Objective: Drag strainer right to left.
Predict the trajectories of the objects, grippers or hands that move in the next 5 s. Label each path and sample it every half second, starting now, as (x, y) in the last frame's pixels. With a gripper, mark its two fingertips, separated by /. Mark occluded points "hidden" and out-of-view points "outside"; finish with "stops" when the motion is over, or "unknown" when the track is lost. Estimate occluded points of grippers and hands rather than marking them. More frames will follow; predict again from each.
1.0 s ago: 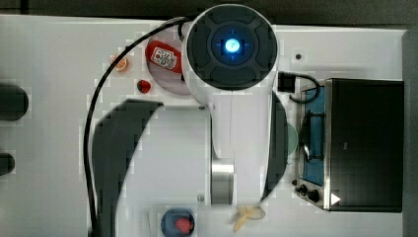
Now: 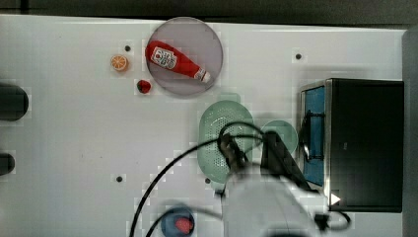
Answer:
green oval strainer: (226, 141) (226, 141) (226, 141) (224, 141) (211, 141) (198, 140) (176, 141) (155, 145) (141, 141) (119, 139) (92, 142)
gripper: (253, 184)/(230, 145) (232, 169)/(222, 140) (222, 154)/(217, 127) (216, 155)/(213, 129) (201, 155)/(199, 128) (182, 155)/(182, 130) (153, 156)/(152, 129) (138, 160)/(137, 134) (124, 150)/(126, 123) (99, 149)/(101, 122) (74, 154)/(76, 127)

